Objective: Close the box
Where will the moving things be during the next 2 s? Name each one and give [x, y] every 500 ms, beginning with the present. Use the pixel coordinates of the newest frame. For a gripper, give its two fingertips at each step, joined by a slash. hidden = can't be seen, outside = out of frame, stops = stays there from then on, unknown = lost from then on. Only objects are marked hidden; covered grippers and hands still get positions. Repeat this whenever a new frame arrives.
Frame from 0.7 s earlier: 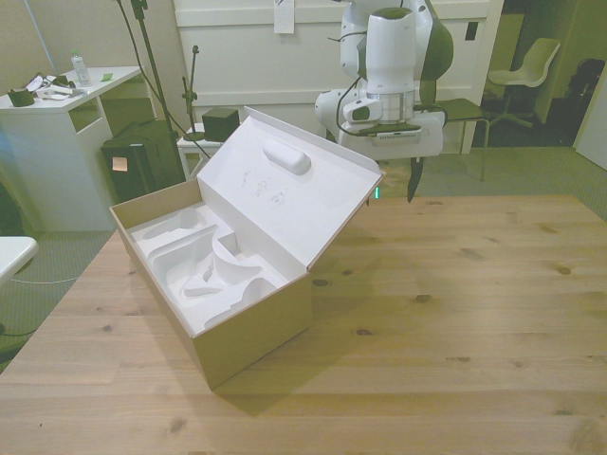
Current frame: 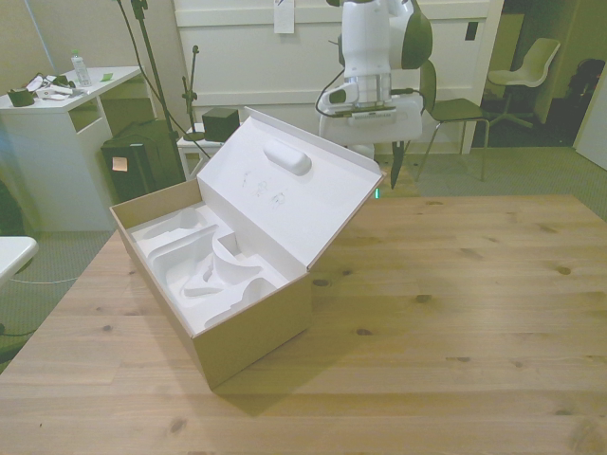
cardboard box with hinged lid: [241, 243] [235, 240] [227, 243] [219, 246] [213, 274]
robot gripper: [346, 189]/[393, 188] [304, 140]/[348, 136] [254, 124]/[295, 119] [201, 117]/[240, 111] [185, 120]/[220, 116]

